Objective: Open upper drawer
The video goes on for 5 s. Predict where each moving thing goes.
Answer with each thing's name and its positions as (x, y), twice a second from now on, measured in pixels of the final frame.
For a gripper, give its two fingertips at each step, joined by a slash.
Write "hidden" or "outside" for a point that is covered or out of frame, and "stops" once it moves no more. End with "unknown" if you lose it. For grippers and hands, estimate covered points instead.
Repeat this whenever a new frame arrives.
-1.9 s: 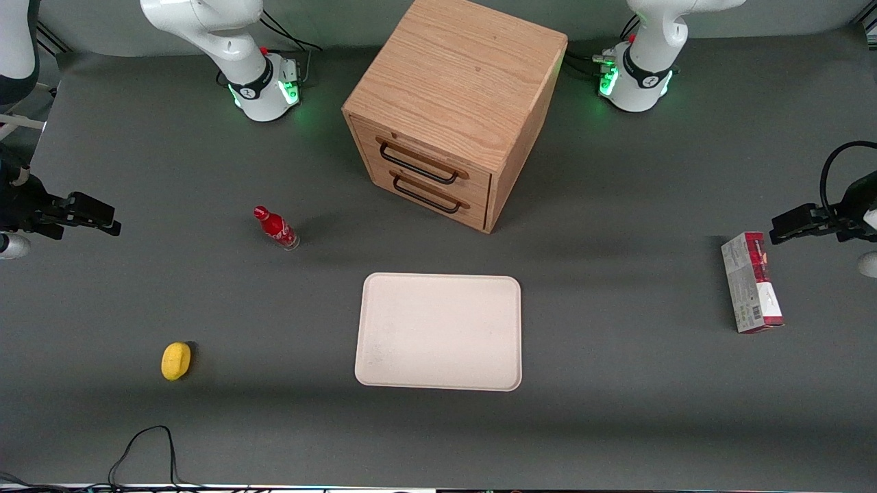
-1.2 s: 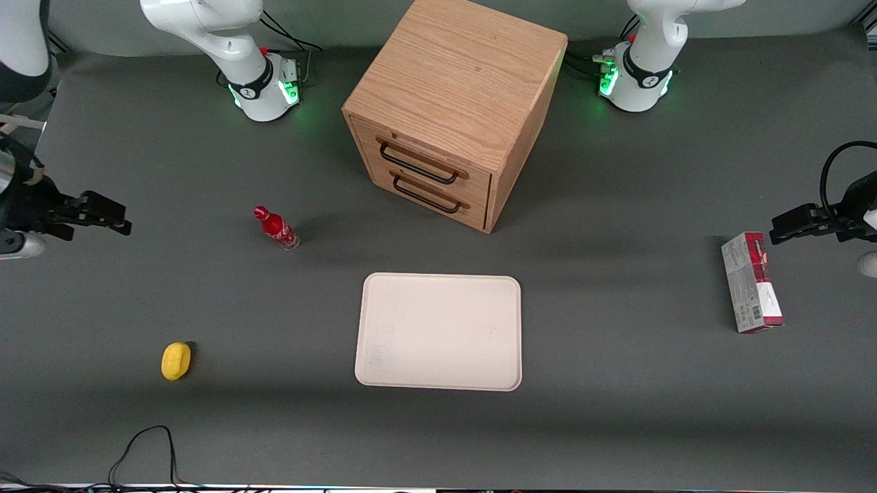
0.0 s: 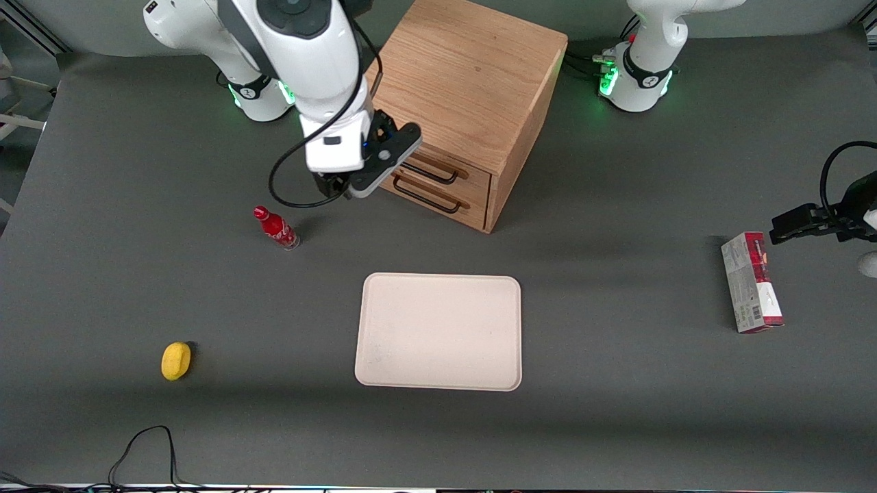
wooden upper drawer with black handle: (449, 110) (449, 110) (449, 110) (449, 110) (449, 110) (449, 110) (449, 111) (448, 112) (447, 113) (439, 128) (429, 144)
gripper: (347, 194)/(384, 160) (363, 188)/(390, 147) (377, 176)/(401, 133) (386, 185)/(409, 145) (394, 194)/(415, 156) (394, 199)/(415, 163) (392, 203)/(414, 166) (392, 204)/(413, 168) (391, 209)/(413, 173) (376, 230)/(401, 195) (371, 246)/(397, 212)

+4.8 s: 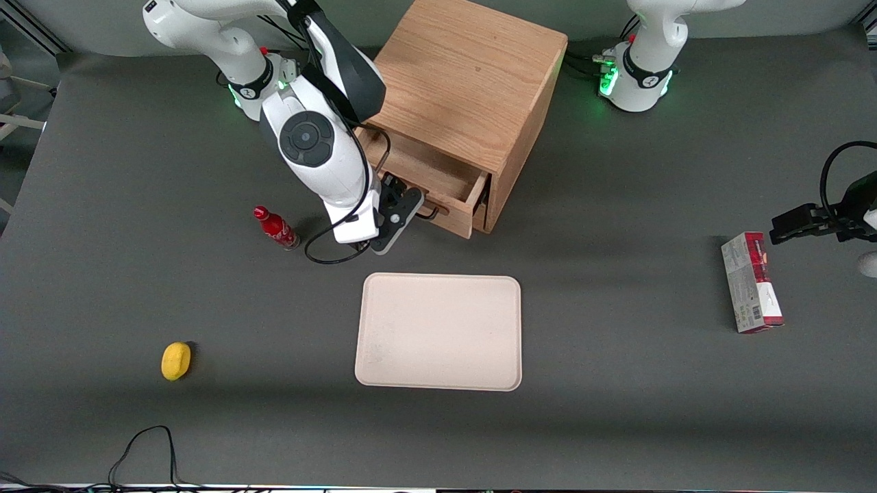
wooden upper drawer with black handle: (433, 138) (424, 153) (416, 167) (409, 181) (402, 192) (396, 203) stops
gripper: (372, 240)/(398, 206) (363, 255)/(390, 221) (354, 269)/(383, 236) (337, 285)/(368, 252) (332, 293)/(364, 260) (320, 306)/(353, 275) (317, 311)/(350, 280) (305, 307)/(341, 273) (256, 289)/(301, 258) (187, 250)/(242, 237) (114, 241)/(168, 237)

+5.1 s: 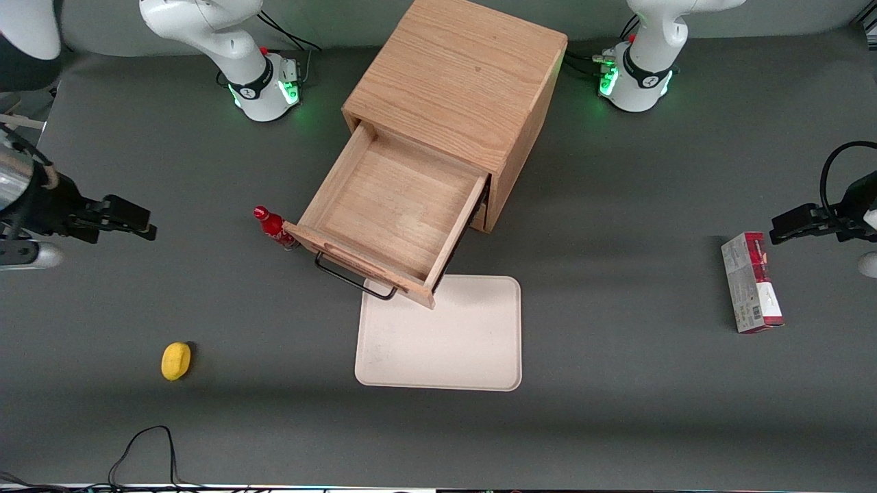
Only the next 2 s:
gripper: (101, 238)/(154, 235) (72, 229)/(122, 229) stops

